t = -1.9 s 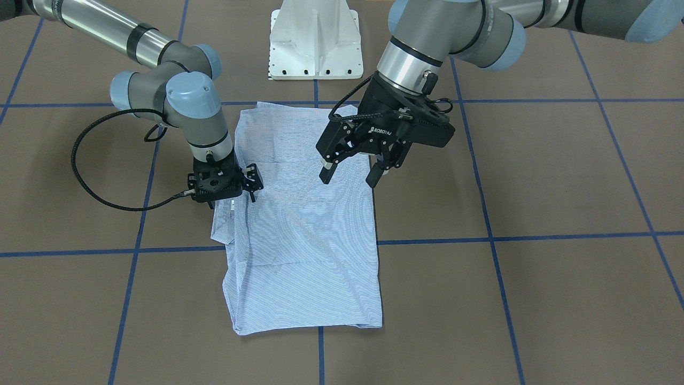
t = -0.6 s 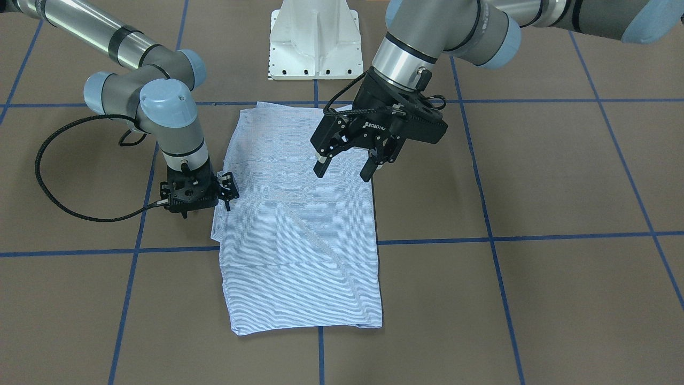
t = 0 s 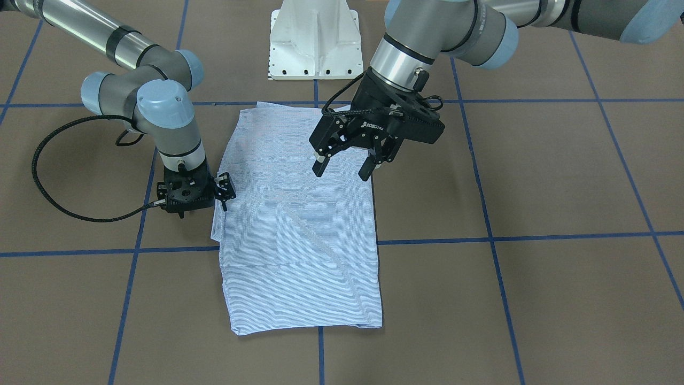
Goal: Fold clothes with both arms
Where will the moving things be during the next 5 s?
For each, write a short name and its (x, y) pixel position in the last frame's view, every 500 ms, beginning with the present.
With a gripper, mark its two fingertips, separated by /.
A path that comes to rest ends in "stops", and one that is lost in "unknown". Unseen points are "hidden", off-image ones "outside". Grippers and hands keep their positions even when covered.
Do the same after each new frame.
robot's left gripper: (361, 179)/(318, 174) (361, 179)/(319, 174) (360, 179)/(318, 174) (360, 179)/(318, 174) (359, 179)/(317, 175) (359, 168)/(319, 163) (365, 144)/(331, 141) (364, 125)/(334, 129) (363, 113)/(335, 120) (366, 112)/(339, 119) (364, 109)/(339, 116)
robot's right gripper: (224, 209)/(185, 215) (237, 206)/(198, 214) (232, 206)/(193, 213) (223, 209)/(183, 215) (213, 212)/(173, 217) (217, 199)/(176, 206) (227, 160)/(185, 168) (229, 139)/(189, 144) (235, 133)/(196, 137) stops

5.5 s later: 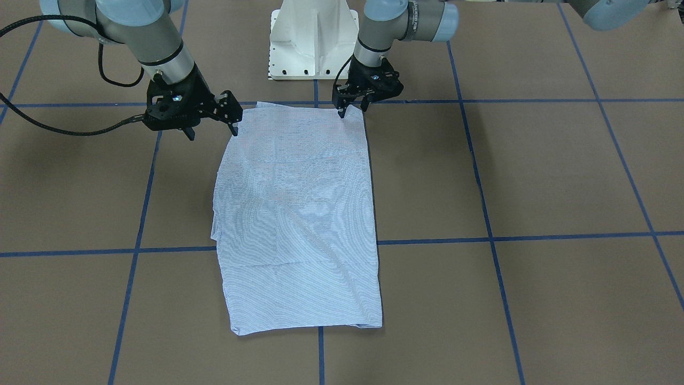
robot's left gripper: (362, 111)/(340, 116) (361, 116)/(344, 120) (357, 119)/(350, 121) (354, 117)/(354, 118) (352, 115)/(352, 116) stops
robot's right gripper: (235, 134)/(195, 138) (235, 134)/(195, 138) (236, 133)/(196, 137) (253, 124)/(216, 123) (271, 114)/(240, 104) (278, 105)/(251, 92) (275, 112)/(248, 99) (274, 116)/(248, 102) stops

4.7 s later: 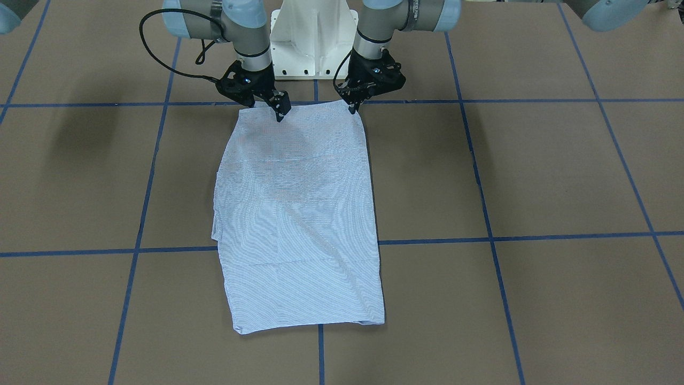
light blue striped garment: (298, 218) (298, 218) (298, 218) (298, 218) (298, 218) (301, 200) (305, 171) (308, 151) (307, 147) (309, 151) (314, 165)
robot's left gripper: (352, 113)/(352, 113) (352, 112)/(351, 112) (352, 112)/(351, 112) (352, 113)/(352, 113) (352, 112)/(352, 112) (350, 104)/(350, 104) (352, 75)/(352, 75) (352, 45)/(351, 45) (360, 44)/(359, 44) (369, 64)/(368, 64) (380, 103)/(379, 103)
robot's right gripper: (279, 120)/(253, 106) (278, 118)/(252, 104) (278, 116)/(252, 102) (276, 117)/(257, 108) (267, 117)/(265, 116) (268, 108)/(267, 107) (263, 84)/(261, 84) (266, 45)/(265, 45) (273, 52)/(272, 51) (272, 77)/(270, 77) (270, 114)/(269, 114)

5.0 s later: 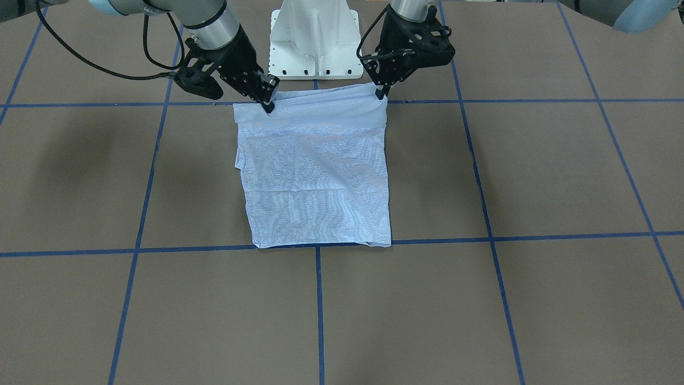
light blue striped garment: (314, 164) (317, 180) (320, 195) (321, 204) (320, 213) stops
robot's left gripper: (380, 99)/(380, 99) (370, 133)/(369, 133) (375, 165)/(374, 165) (380, 197)/(379, 197) (380, 213)/(379, 213) (383, 221)/(374, 224) (426, 224)/(393, 238) (461, 217)/(427, 228) (468, 215)/(434, 226) stops
robot's right gripper: (270, 111)/(269, 111) (277, 141)/(275, 141) (282, 176)/(280, 176) (288, 196)/(287, 195) (287, 217)/(285, 216) (289, 223)/(276, 218) (302, 223)/(268, 210) (325, 201)/(287, 196) (320, 188)/(283, 185) (302, 155)/(266, 152) (301, 152)/(266, 150)

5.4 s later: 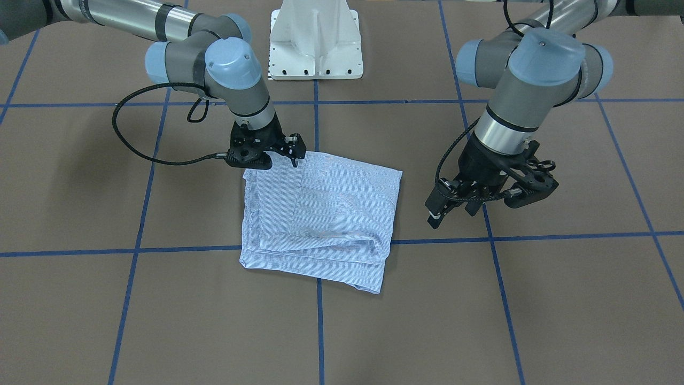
robot's left gripper: (468, 214)/(433, 225) (467, 214)/(432, 225) (468, 214)/(433, 224) (511, 197)/(471, 199) (638, 193)/(589, 188) outside outside outside outside outside outside
robot's right gripper: (295, 164)/(259, 161) (289, 170)/(254, 165) (285, 173)/(250, 169) (236, 193)/(194, 190) (145, 196)/(94, 198) (9, 189)/outside outside outside outside outside outside

